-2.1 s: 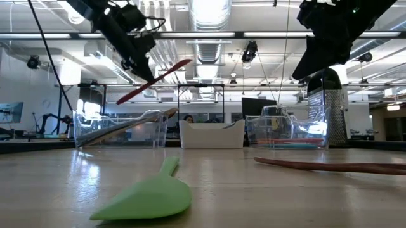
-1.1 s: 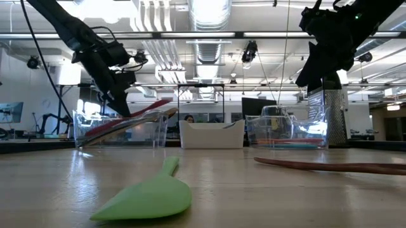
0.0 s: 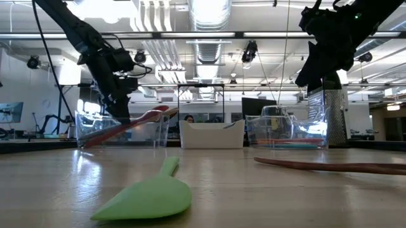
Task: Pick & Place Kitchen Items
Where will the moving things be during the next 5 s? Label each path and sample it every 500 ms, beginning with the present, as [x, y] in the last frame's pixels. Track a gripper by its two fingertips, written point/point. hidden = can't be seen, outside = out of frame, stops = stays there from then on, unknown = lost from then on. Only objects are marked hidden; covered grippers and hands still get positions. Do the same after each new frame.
green spatula: [152, 193] [152, 193] [152, 193] [152, 193] [152, 193] [152, 193] [152, 193] [152, 193] [154, 193] [162, 195] [164, 197]
robot's left gripper: [124, 123]/[128, 123] [132, 104]/[137, 100] [140, 64]/[142, 57] [141, 29]/[138, 17] [145, 15]/outside [153, 48]/[124, 34] [167, 83]/[111, 74] [171, 152]/[108, 162] [168, 191]/[101, 210] [181, 195]/[110, 216] [162, 199]/[144, 204]
robot's right gripper: [297, 84]/[298, 85] [296, 84]/[299, 85] [297, 84]/[298, 85] [294, 75]/[295, 76] [287, 25]/[287, 29] [289, 21]/[289, 25] [290, 23]/[290, 26] [292, 24]/[292, 27] stops

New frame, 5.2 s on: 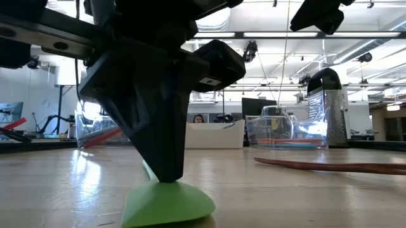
green spatula: [165, 198] [164, 196] [162, 197] [174, 195] [186, 186] [194, 168] [200, 162] [197, 161] [194, 159] [198, 157] [206, 146]
robot's left gripper: [152, 201]/[152, 201] [163, 173]/[123, 178] [188, 177]/[91, 189] [190, 194]/[119, 227] [171, 217]/outside [156, 223]/[152, 224] [176, 209]/[174, 210] [186, 168]/[185, 168] [193, 162]/[192, 162] [203, 159]/[202, 159] [211, 154]/[210, 154]
robot's right gripper: [292, 26]/[292, 29] [293, 26]/[292, 30] [293, 27]/[293, 30] [293, 27]/[293, 30] [294, 30]/[294, 33] [294, 30]/[293, 33] [294, 30]/[294, 33] [306, 33]/[305, 36] [339, 23]/[336, 29] [333, 87]/[329, 92] [323, 76]/[314, 90]

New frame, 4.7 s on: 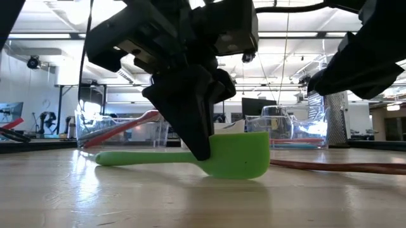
green spatula: [200, 156] [211, 140] [210, 81] [208, 37] [208, 17] [209, 8] [211, 7] [229, 9] [258, 10] [280, 17] [272, 48]
robot's left gripper: [207, 158]/[206, 158] [220, 141]/[220, 141] [220, 94]/[220, 93] outside outside outside outside outside [213, 0]/outside [196, 34]/[190, 6] [197, 38]/[191, 11]
robot's right gripper: [323, 83]/[318, 91] [330, 70]/[318, 84] [334, 62]/[328, 72] [284, 20]/[285, 34] [218, 2]/[222, 18] outside/[208, 1] outside outside outside [272, 14]/[272, 14] [271, 58]/[271, 58]

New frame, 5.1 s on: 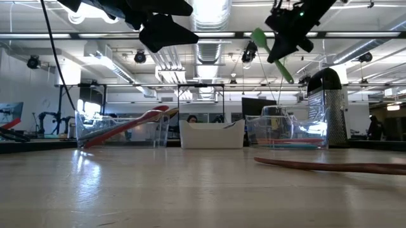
green spatula: [271, 54] [272, 88] [279, 113] [284, 129] [287, 136] [287, 140] stops
robot's left gripper: [197, 38]/[191, 11] [195, 42]/[189, 17] [189, 54]/[183, 30] [189, 54]/[184, 29] [189, 54]/[184, 29] [190, 53]/[184, 28] [190, 53]/[184, 28] [188, 56]/[182, 32] [191, 46]/[184, 22] [194, 23]/[186, 0] [193, 21]/[185, 0]
robot's right gripper: [269, 61]/[270, 62] [275, 96]/[276, 96] [278, 121]/[278, 121] [287, 134]/[287, 134] [288, 139]/[288, 139] [282, 131]/[288, 131] [284, 90]/[289, 92] [308, 35]/[311, 41] outside outside outside

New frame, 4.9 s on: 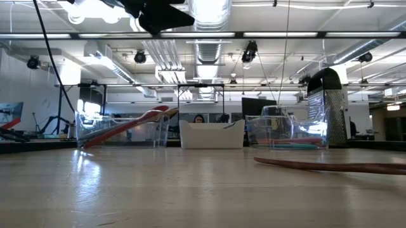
knife with cream handle: hidden hidden hidden hidden hidden hidden hidden [354, 19] [316, 7] [300, 4] [293, 3]
robot's left gripper: [193, 21]/outside [191, 24]/[183, 3] [190, 26]/[180, 4] [190, 27]/[180, 4] [189, 27]/[180, 5] [189, 28]/[180, 5] [189, 28]/[179, 6] [194, 18]/outside outside outside outside
robot's right gripper: outside outside outside outside outside outside outside [344, 26]/[346, 28] outside outside outside

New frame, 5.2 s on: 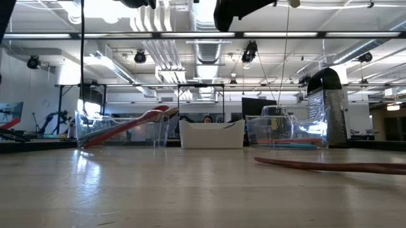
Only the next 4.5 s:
knife with cream handle: [294, 3] [293, 2] [291, 4] [280, 6] [232, 14] [203, 47] [209, 78] [214, 98] [212, 111] [212, 117]
robot's left gripper: outside outside outside outside [237, 13]/[239, 11] [200, 61]/[200, 60] [205, 90]/[206, 90] [202, 118]/[203, 118] [199, 131]/[199, 131] [198, 135]/[199, 135]
robot's right gripper: outside outside outside outside outside outside [339, 36]/[343, 38] [346, 54]/[351, 56] [343, 57]/[348, 58] [340, 58]/[345, 59]

